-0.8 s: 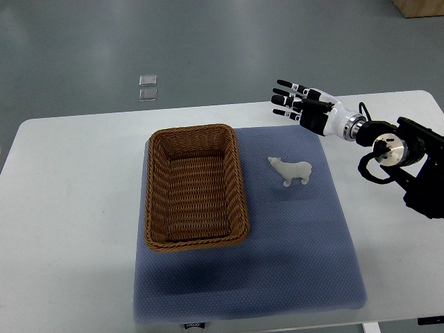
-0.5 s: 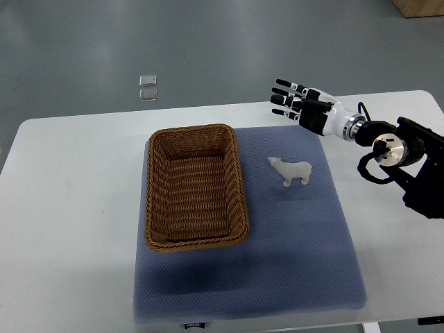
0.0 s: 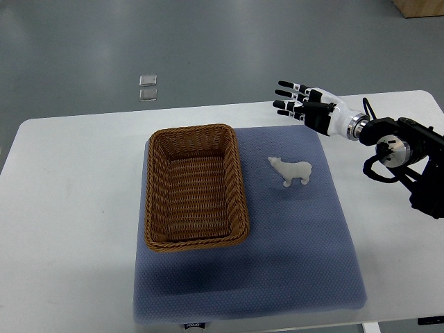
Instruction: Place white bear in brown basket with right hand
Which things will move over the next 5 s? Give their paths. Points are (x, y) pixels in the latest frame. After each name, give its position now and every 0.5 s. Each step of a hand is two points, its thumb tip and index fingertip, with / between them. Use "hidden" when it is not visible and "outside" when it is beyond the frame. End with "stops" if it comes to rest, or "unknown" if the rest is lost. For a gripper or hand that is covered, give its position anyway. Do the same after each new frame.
white toy bear: (291, 171) (291, 171) (291, 171) (291, 171) (291, 171) (291, 171) (290, 170) (284, 155) (240, 138) (203, 153) (188, 180)
black and white robot hand: (273, 104)/(279, 83) (271, 118)/(273, 88) (280, 139)/(270, 101) (291, 165)/(267, 125) (295, 179)/(267, 144) (296, 183)/(272, 154) (293, 179)/(281, 159) (287, 164)/(275, 144) (244, 147)/(231, 126) (209, 162)/(194, 141) (197, 187)/(177, 165)

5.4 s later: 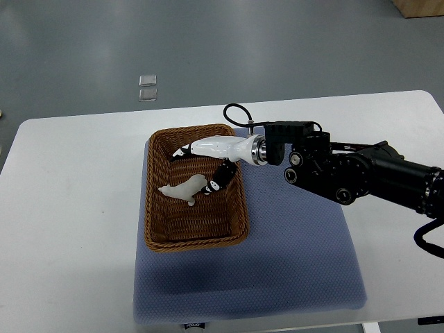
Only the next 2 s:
black and white robot hand: (202, 191)/(170, 160) (204, 152)/(178, 103) (263, 131)/(258, 96) (292, 115)/(296, 93) (297, 108)/(302, 92)

